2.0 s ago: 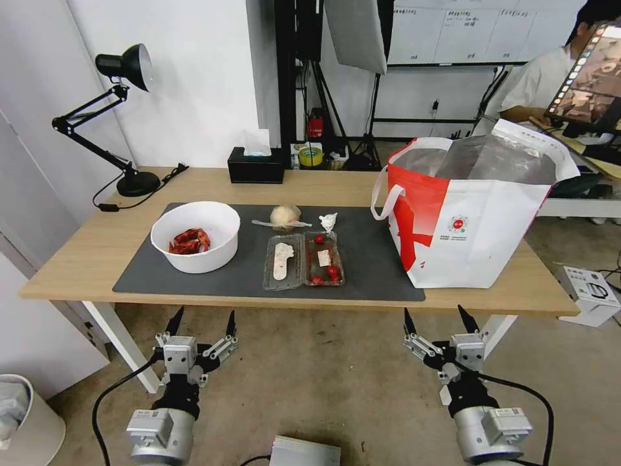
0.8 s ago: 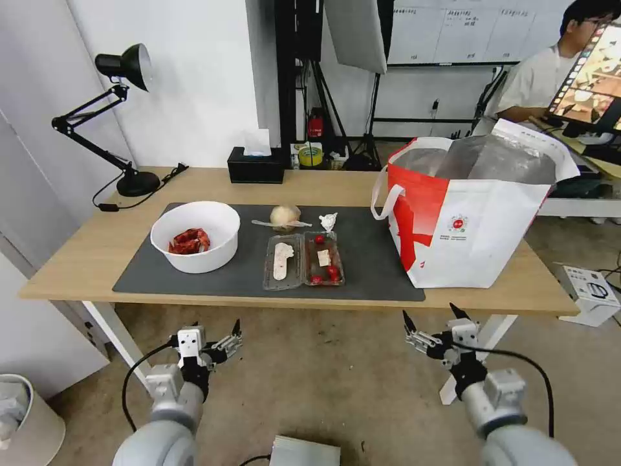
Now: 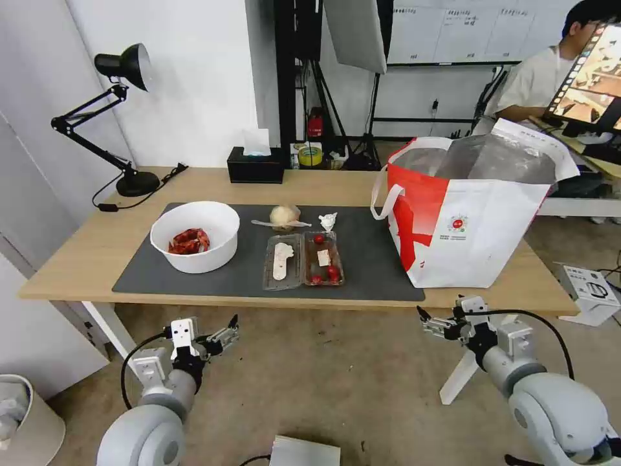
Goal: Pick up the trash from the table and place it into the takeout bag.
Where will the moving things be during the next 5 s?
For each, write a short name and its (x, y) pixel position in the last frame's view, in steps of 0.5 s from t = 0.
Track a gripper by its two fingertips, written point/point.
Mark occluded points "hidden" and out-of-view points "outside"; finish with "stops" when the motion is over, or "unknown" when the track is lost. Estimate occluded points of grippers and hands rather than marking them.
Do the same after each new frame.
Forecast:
robot's left gripper: (195, 323)/(237, 316) (194, 323)/(236, 316) (198, 321)/(240, 313) (232, 318)/(264, 299) (257, 325)/(283, 298) (264, 313)/(286, 283) (281, 301)/(302, 272) (289, 294)/(308, 264) stops
robot's right gripper: (461, 298)/(419, 309) (461, 297)/(419, 308) (460, 297)/(418, 307) (460, 297)/(417, 308) (459, 298)/(417, 309) (452, 298)/(411, 310) stops

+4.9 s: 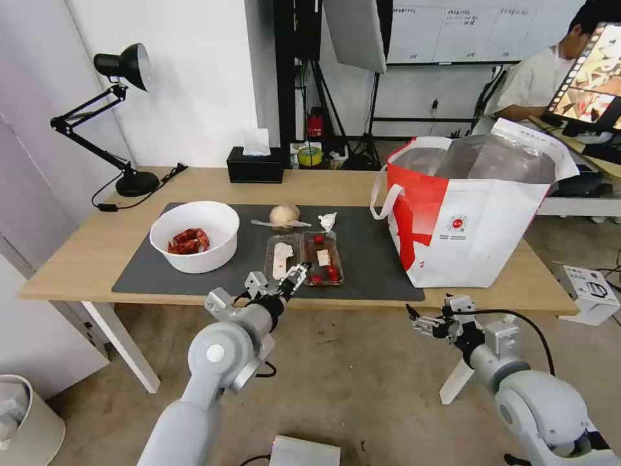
clear plastic clamshell box with tomatoes: (304, 260) (305, 258) (307, 256) (310, 254) (316, 253) (321, 256) stops
robot's left gripper: (292, 293)/(310, 263) (290, 292)/(309, 262) (286, 283)/(301, 251) (286, 270)/(301, 238) (292, 265)/(307, 233) (309, 259)/(327, 229) (284, 233)/(318, 234) (315, 250)/(327, 259) (326, 263)/(326, 263) (319, 265)/(319, 265) (315, 264)/(316, 264)
robot's right gripper: (449, 297)/(408, 307) (449, 298)/(408, 308) (448, 300)/(408, 310) (447, 300)/(407, 310) (448, 300)/(407, 310) (450, 292)/(409, 301) (447, 281)/(406, 289) (437, 281)/(399, 287) (413, 277)/(381, 280) (396, 264)/(372, 258) (373, 251)/(353, 234)

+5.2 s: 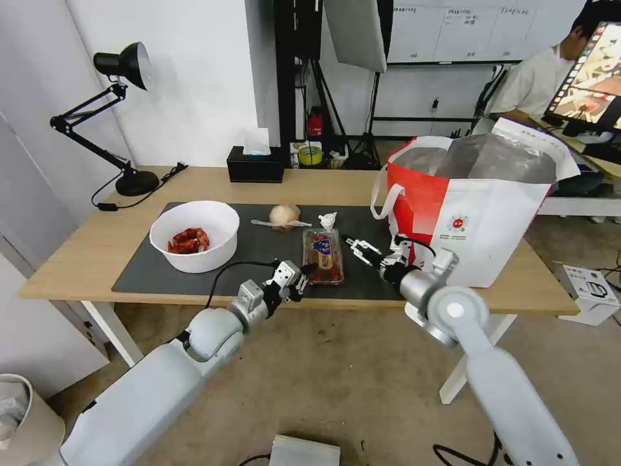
clear plastic clamshell box with tomatoes: (322, 256) (322, 256) (322, 256) (322, 256) (322, 256) (319, 256) (314, 256) (313, 258) (328, 226) (346, 187) (364, 147)
robot's left gripper: (317, 264)/(317, 264) (318, 265)/(318, 265) (318, 265)/(318, 265) (317, 265)/(317, 265) (318, 264)/(318, 264) (317, 264)/(317, 264) (315, 263)/(316, 263) (311, 263)/(311, 263) (282, 263)/(282, 263) (261, 264)/(273, 270) (223, 264)/(258, 280)
robot's right gripper: (364, 255)/(342, 238) (354, 253)/(330, 236) (345, 252)/(320, 236) (339, 254)/(313, 239) (335, 256)/(309, 241) (328, 257)/(302, 242) (322, 254)/(310, 247) (319, 252)/(319, 252) (319, 248)/(319, 248) (326, 222)/(326, 222) (359, 139)/(359, 139)

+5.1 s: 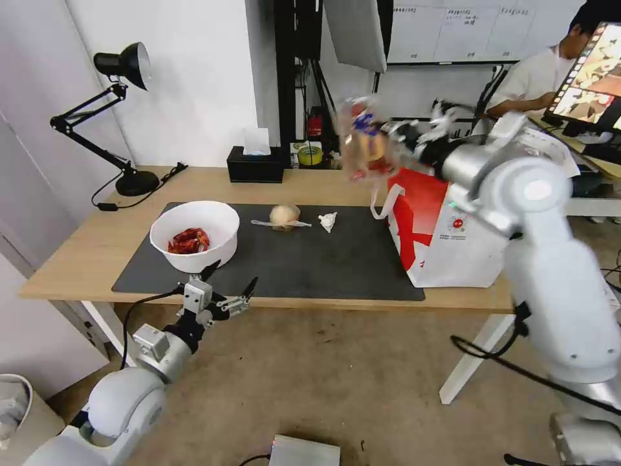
clear plastic clamshell box with tomatoes: (368, 139) (447, 112) (480, 129) (473, 150) hidden hidden hidden hidden hidden hidden hidden
robot's left gripper: (219, 262)/(257, 279) (219, 266)/(260, 283) (229, 272)/(270, 288) (233, 273)/(274, 289) (237, 276)/(278, 291) (240, 275)/(281, 291) (237, 269)/(277, 285) (224, 263)/(265, 278) (214, 268)/(255, 283) (208, 280)/(248, 294) (196, 285)/(236, 297)
robot's right gripper: (377, 125)/(377, 125) (480, 92)/(480, 92) (495, 123)/(495, 123) (484, 144)/(484, 144) (477, 161)/(477, 161) (481, 171)/(472, 161) (488, 136)/(470, 112) (444, 134)/(409, 139) (429, 210)/(395, 228) (439, 257)/(405, 273) (441, 274)/(408, 284)

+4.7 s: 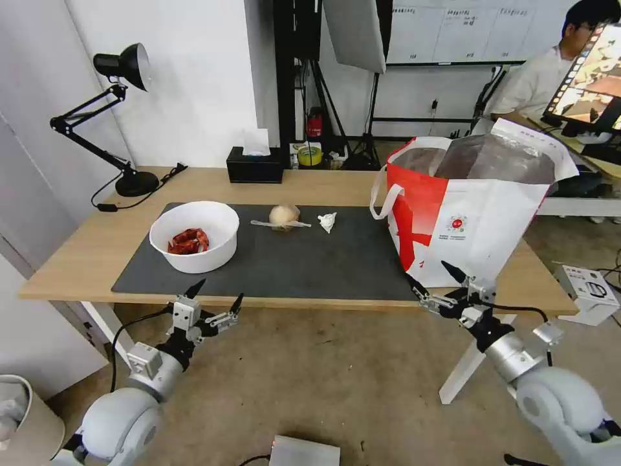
crumpled white tissue: (328, 221) (328, 221) (328, 221) (328, 221) (328, 221) (328, 221) hidden hidden hidden hidden (343, 149)
robot's left gripper: (202, 282)/(242, 295) (194, 286)/(234, 298) (192, 285)/(232, 296) (191, 280)/(232, 292) (185, 284)/(227, 295) (186, 286)/(228, 296) (188, 288)/(230, 299) stops
robot's right gripper: (442, 266)/(408, 278) (438, 280)/(404, 289) (433, 283)/(400, 292) (379, 268)/(348, 280) (346, 230)/(313, 237) (348, 212)/(314, 214) (341, 212)/(308, 214) (341, 216)/(309, 219) (338, 221)/(318, 222) (328, 211)/(325, 211) (316, 181)/(316, 181)

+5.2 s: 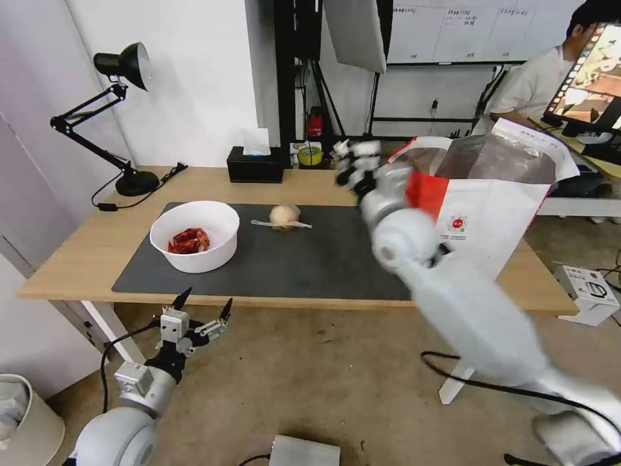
crumpled white tissue: (343, 149) (454, 120) hidden hidden hidden hidden hidden hidden hidden hidden hidden
robot's right gripper: (336, 154)/(336, 154) (472, 108)/(471, 108) (480, 149)/(476, 148) (494, 135)/(455, 134) (411, 188)/(369, 202) (414, 261)/(375, 272) (427, 279)/(387, 286) (424, 293)/(384, 297) (413, 279)/(375, 285) (347, 233)/(313, 241) (311, 195)/(280, 202)

